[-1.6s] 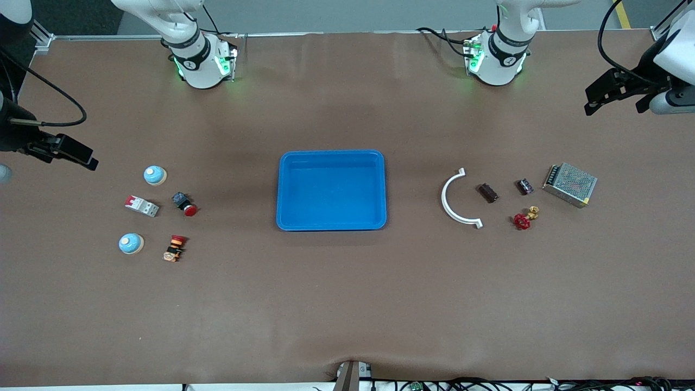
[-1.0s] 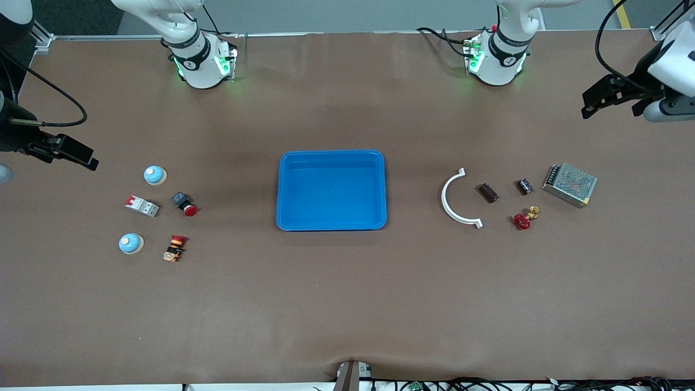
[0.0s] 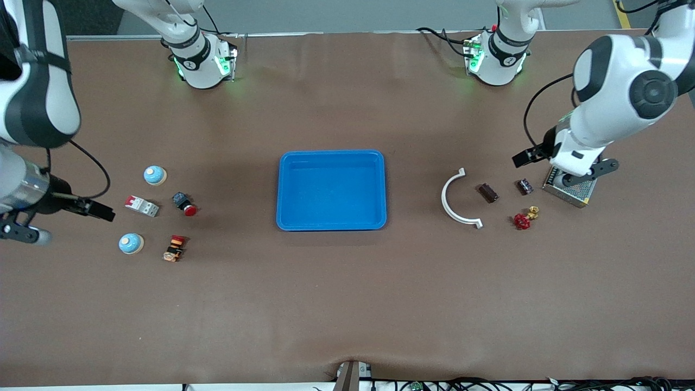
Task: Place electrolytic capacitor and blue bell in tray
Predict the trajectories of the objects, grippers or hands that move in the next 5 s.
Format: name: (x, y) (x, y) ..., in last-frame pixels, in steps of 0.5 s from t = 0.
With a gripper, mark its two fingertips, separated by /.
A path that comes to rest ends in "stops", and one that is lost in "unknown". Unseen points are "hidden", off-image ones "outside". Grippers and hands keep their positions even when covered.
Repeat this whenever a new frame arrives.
blue bell: (130, 243) (130, 243) (130, 243) (130, 243) (130, 243) (130, 243) (142, 234) (159, 222) (204, 208) (249, 194) (279, 186)
long dark brown capacitor: (488, 192) (488, 192) (488, 192) (488, 192) (488, 192) (485, 194) (450, 190) (409, 186) (387, 190) (364, 193) (358, 193)
robot's left gripper: (517, 165)/(548, 153) (499, 179)/(524, 165) (485, 195)/(504, 181) (480, 196)/(496, 184) (483, 193)/(490, 188) (482, 196)/(488, 190) (453, 195)/(459, 189) (403, 187)/(409, 180) (363, 185)/(368, 178) (353, 190)/(358, 183) (352, 197)/(360, 185)
robot's right gripper: (77, 209)/(111, 217) (97, 236)/(128, 243) (111, 242)/(139, 247) (113, 242)/(141, 246) (115, 243)/(142, 246) (122, 243)/(141, 245) (125, 240)/(144, 242) (149, 219)/(168, 224) (219, 190)/(237, 199) (254, 184)/(270, 194) (275, 177)/(290, 187)

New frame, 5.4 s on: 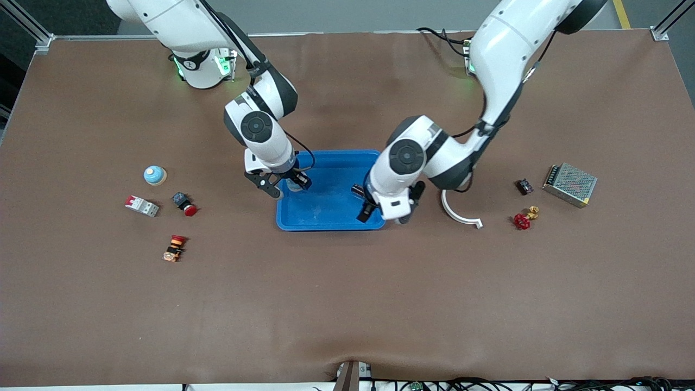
blue bell: (296, 181) (305, 177) (309, 174) stops
short black capacitor: (523, 186) (523, 186) hidden hidden (523, 186) (523, 186) (523, 186) (512, 189) (476, 193) (429, 187) (382, 181)
robot's left gripper: (361, 215)/(375, 190) (419, 216)/(434, 189) (469, 201)/(489, 178) (492, 200)/(512, 179) (510, 201)/(531, 182) (516, 197)/(536, 180) (524, 191)/(532, 185) (516, 197)/(524, 191) (476, 194)/(483, 186) (421, 188)/(427, 180) (381, 177)/(386, 168)
robot's right gripper: (289, 175)/(304, 186) (298, 172)/(313, 182) (296, 169)/(316, 183) (248, 179)/(275, 188) (193, 183)/(223, 185) (162, 176)/(191, 175) (130, 172)/(158, 172) (129, 171)/(155, 172) (137, 174)/(163, 175) (143, 175)/(168, 177) (143, 176)/(168, 177)

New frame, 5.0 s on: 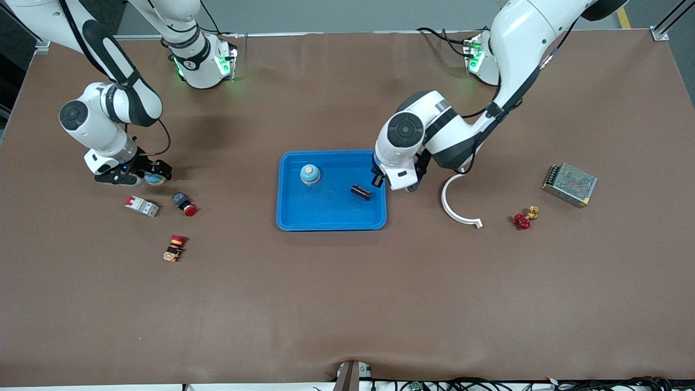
blue bell: (154, 175) (154, 175) (157, 175) (178, 176) (222, 176) (263, 177) (292, 185) (307, 195) (309, 200) stops
short black capacitor: (378, 180) (365, 176) stops
robot's left gripper: (379, 177)/(383, 168) (364, 172)/(367, 163) (365, 174)/(367, 165) (363, 188)/(369, 164) (383, 210)/(393, 182) (428, 226)/(445, 199) (494, 227)/(521, 204) (542, 204)/(578, 184) (583, 174)/(627, 160) (612, 135)/(659, 126) (600, 121)/(648, 115)
robot's right gripper: (143, 176)/(168, 177) (143, 175)/(168, 176) (148, 176)/(165, 177) (165, 174)/(183, 177) (217, 174)/(234, 182) (253, 171)/(269, 181) (286, 179)/(300, 190) (300, 187)/(314, 199) (301, 194)/(315, 205) (302, 194)/(318, 209) (283, 199)/(304, 216)

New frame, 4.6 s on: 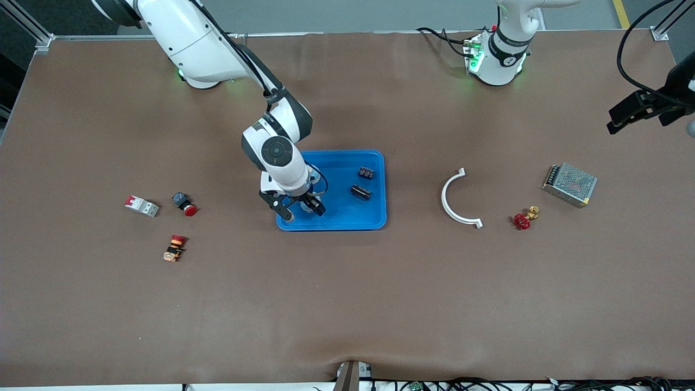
robot's left gripper: (611, 131)/(659, 123) (598, 120)/(647, 114) (589, 113)/(636, 108) (579, 113)/(626, 109) (583, 115)/(631, 111) (583, 118)/(630, 113) (584, 118)/(631, 113) (586, 118)/(633, 113) stops
robot's right gripper: (300, 194)/(318, 211) (276, 203)/(298, 219) (230, 220)/(255, 233) (182, 228)/(211, 237) (132, 222)/(166, 226) (86, 171)/(126, 176) (46, 157)/(88, 162) (21, 144)/(64, 149) (20, 143)/(63, 148) (35, 139)/(74, 142) (70, 137)/(110, 140)

